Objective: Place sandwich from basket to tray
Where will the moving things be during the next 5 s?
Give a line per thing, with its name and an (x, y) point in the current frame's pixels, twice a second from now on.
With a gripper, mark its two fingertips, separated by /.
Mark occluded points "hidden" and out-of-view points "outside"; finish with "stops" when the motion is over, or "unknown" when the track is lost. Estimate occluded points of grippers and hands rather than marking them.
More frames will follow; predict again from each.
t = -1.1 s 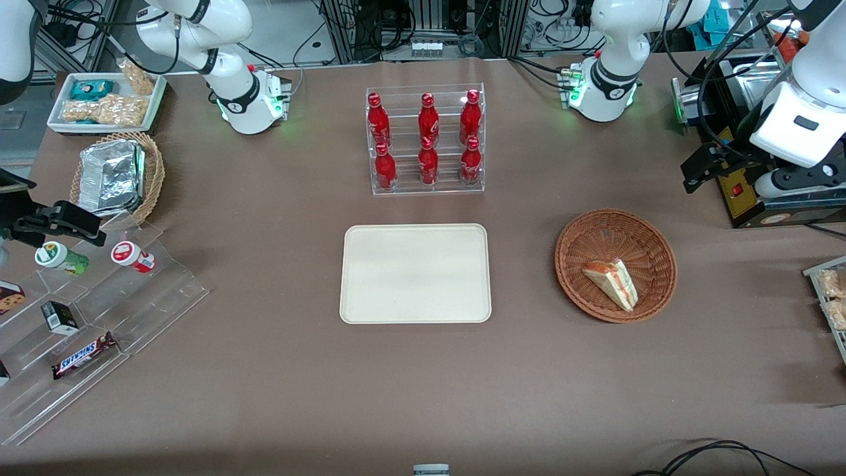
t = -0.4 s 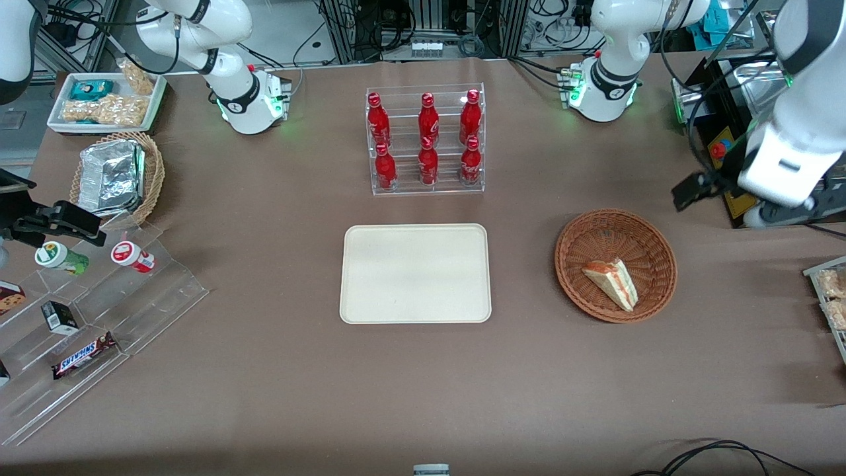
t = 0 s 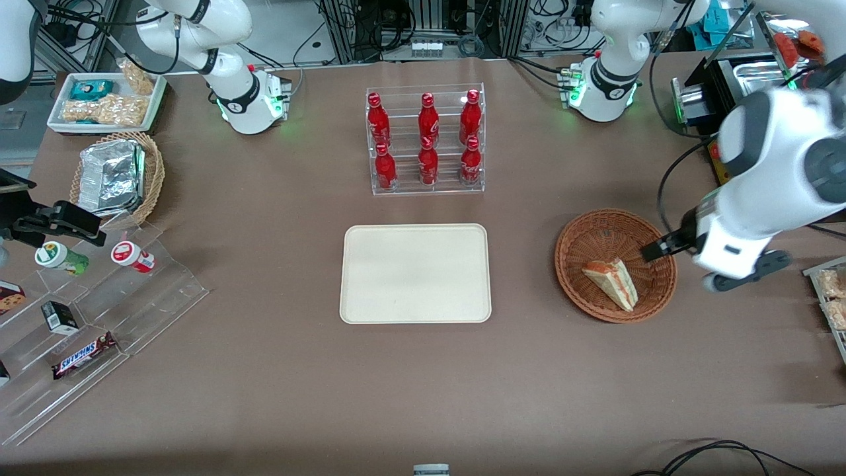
triangular sandwich: (612, 283) (612, 283) (612, 283) (612, 283) (614, 285) (604, 289) (532, 280) (460, 271) (425, 280) (418, 286) (418, 286)
gripper: (646, 256)/(686, 239) (605, 282)/(629, 257) (609, 282)/(632, 256) (604, 281)/(628, 256) (610, 281)/(623, 267) (625, 286)/(630, 281) (551, 244)/(556, 242) (459, 248)/(465, 247) (422, 263)/(428, 263) (411, 273)/(429, 272) (410, 282)/(448, 274)

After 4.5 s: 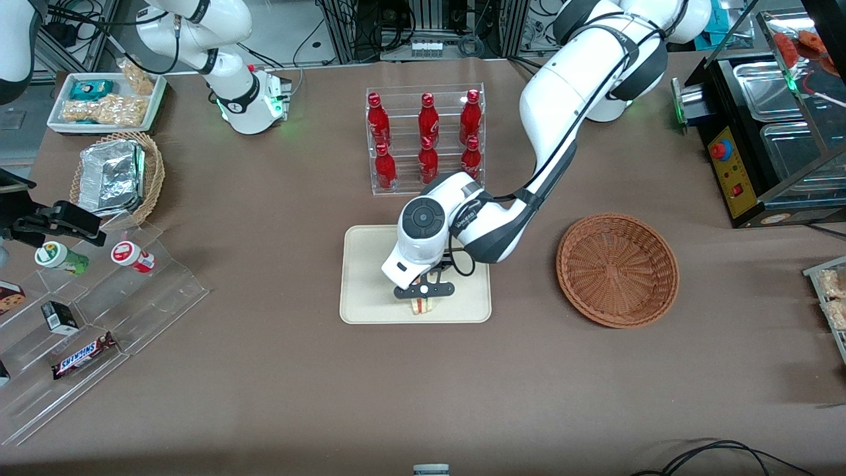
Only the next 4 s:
gripper: (412, 273)/(429, 272) (408, 281)/(446, 274) (504, 275)/(547, 259) (660, 237)/(710, 222) (700, 213)/(749, 196) (713, 186)/(764, 173) (706, 164)/(761, 152) (711, 169)/(766, 156) (711, 170)/(765, 157)

